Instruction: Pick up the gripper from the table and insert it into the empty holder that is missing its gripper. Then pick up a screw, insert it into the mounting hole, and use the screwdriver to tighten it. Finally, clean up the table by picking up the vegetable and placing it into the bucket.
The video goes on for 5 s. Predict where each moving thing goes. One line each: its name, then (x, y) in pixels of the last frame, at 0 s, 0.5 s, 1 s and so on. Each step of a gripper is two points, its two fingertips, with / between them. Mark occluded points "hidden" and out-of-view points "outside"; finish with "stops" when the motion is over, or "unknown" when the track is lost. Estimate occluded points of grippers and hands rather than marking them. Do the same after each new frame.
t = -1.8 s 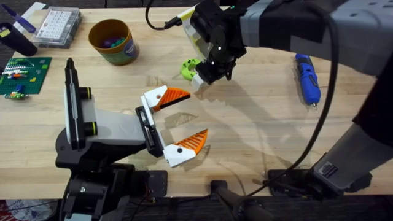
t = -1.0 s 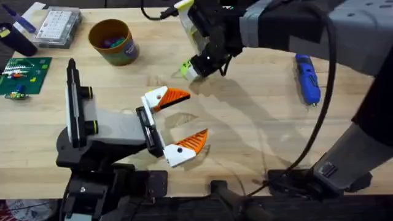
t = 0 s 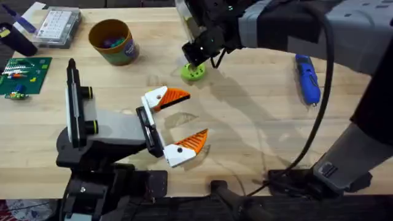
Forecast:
robot's right gripper: (182, 61)/(194, 53) (183, 66)/(194, 59) (182, 65)/(193, 58) (184, 64)/(192, 59) (188, 62)/(188, 62) (188, 61)/(188, 61) (187, 51)/(187, 50) (178, 57)/(196, 46) (183, 64)/(193, 57) (181, 65)/(190, 59) (181, 65)/(189, 60)

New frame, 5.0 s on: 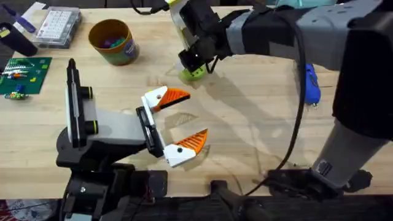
robot's right gripper: (181, 65)/(189, 60) (180, 65)/(189, 59) (181, 65)/(189, 59) (185, 62)/(185, 62) (185, 62)/(185, 62) (185, 61)/(185, 61) (181, 48)/(184, 46) (181, 64)/(187, 59) stops

